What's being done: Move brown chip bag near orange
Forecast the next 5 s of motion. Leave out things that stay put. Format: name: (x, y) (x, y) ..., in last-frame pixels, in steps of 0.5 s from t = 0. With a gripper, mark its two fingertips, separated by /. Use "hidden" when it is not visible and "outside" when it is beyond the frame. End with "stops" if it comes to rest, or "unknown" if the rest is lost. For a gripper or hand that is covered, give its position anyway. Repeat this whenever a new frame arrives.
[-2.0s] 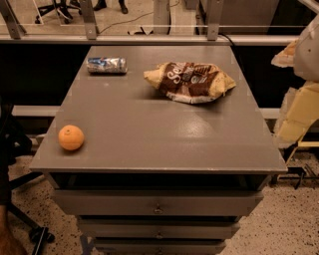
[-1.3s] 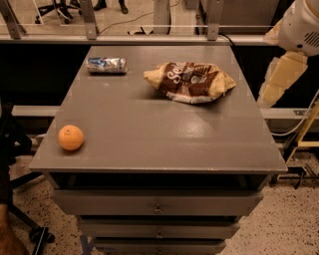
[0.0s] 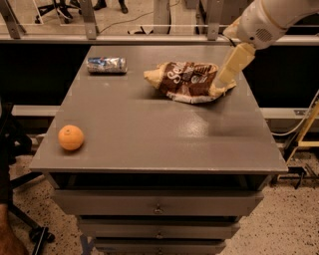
brown chip bag: (190, 82) (190, 82) (190, 82) (190, 82) (190, 82) (189, 82) (184, 81) (177, 77) (170, 70) (166, 71) (152, 71)
robot gripper: (217, 86)/(223, 33) (197, 93)/(205, 46) (177, 100)/(187, 60) (177, 100)/(186, 61) (177, 99)/(185, 63) (176, 95)/(180, 68) (172, 88)/(174, 71) (167, 77)/(168, 65) (161, 65)/(162, 55) (158, 66)/(159, 55) (143, 65)/(143, 55)

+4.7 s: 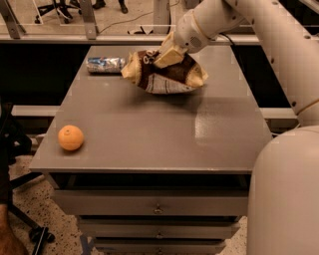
brown chip bag: (164, 71) (145, 71) (134, 73) (127, 77) (122, 81) (118, 85) (114, 89) (115, 92) (117, 97) (116, 103) (116, 107)
robot gripper: (157, 66)/(158, 55) (137, 65)/(135, 55) (125, 67)/(122, 57) (118, 71)/(114, 61) (113, 74)/(109, 64) (109, 79)/(105, 68) (105, 83)/(101, 72) (106, 86)/(102, 75) (108, 91)/(103, 81) (108, 97)/(103, 87) (108, 102)/(104, 91)

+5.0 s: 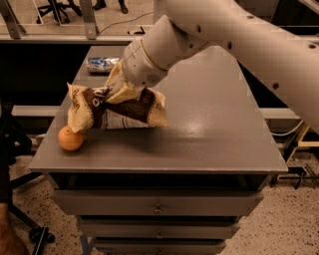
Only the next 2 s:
brown chip bag: (116, 107) (115, 108) (114, 109) (115, 113) (116, 119)
robot gripper: (108, 102)/(104, 91) (107, 103)/(102, 92) (106, 104)/(102, 93) (109, 117)/(98, 82) (120, 130)/(97, 60)

